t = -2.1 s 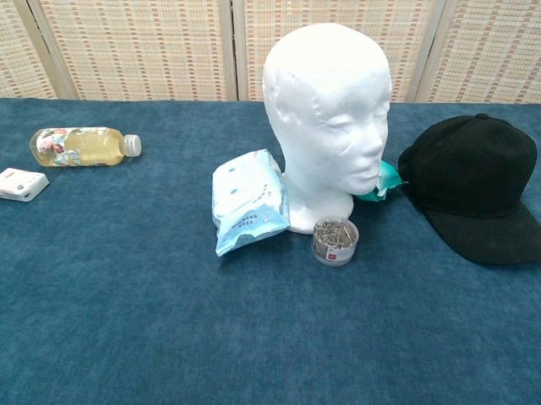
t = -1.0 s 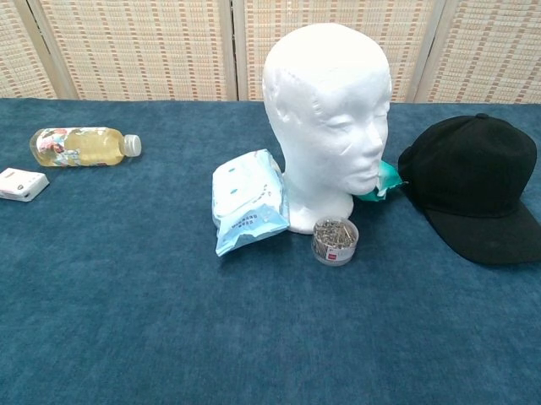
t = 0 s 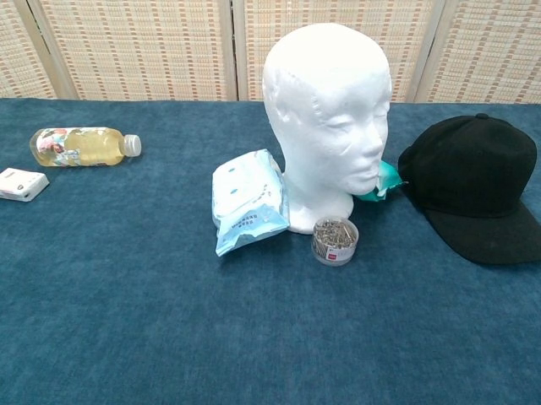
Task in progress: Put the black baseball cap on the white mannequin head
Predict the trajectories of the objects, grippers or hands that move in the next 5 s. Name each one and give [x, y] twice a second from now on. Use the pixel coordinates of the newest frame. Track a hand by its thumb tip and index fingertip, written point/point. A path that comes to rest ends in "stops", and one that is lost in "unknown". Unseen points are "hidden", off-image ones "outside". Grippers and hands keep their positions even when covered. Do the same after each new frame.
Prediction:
black baseball cap: [475, 186] [475, 186] [475, 186] [475, 186] [475, 185] [470, 170] [462, 147] [456, 132] [450, 124] [450, 116] [450, 101]
five-fingered robot hand: outside outside outside [534, 269]/[538, 241] [529, 266]/[535, 239] [522, 244]/[527, 216] [515, 211]/[516, 181] [507, 192]/[506, 159] [506, 158]/[502, 147] [514, 139]/[512, 130] [520, 85]/[519, 75]

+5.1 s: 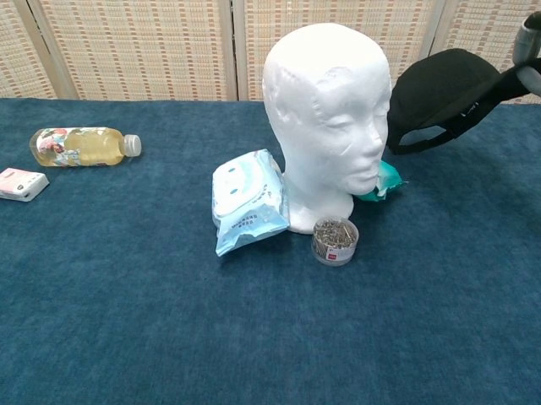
black baseball cap: [450, 98] [434, 69] [400, 25] [355, 5] [311, 9] [269, 20] [277, 20] [306, 28] [324, 46] [336, 69] [341, 78]
five-fingered robot hand: [521, 72]/[520, 62] [498, 10]/[500, 0] outside outside outside outside outside [412, 0]/[415, 0] [434, 0]/[434, 0] [448, 36]/[444, 19] [454, 73]/[449, 57]

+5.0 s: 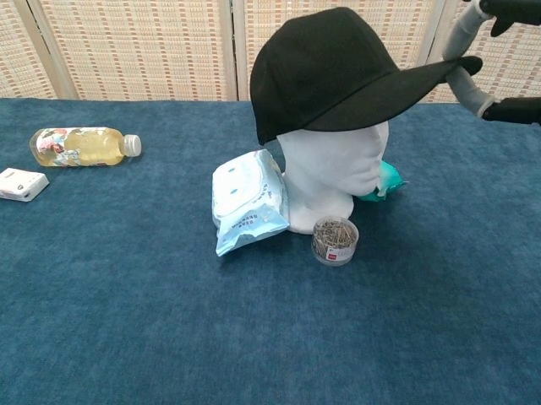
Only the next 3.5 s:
black baseball cap: [341, 78] [344, 87] [347, 93] stops
five-fingered robot hand: [454, 73]/[449, 57] [458, 111]/[450, 94] [459, 128]/[448, 89] [462, 153]/[467, 23] [480, 149]/[486, 17] outside outside outside

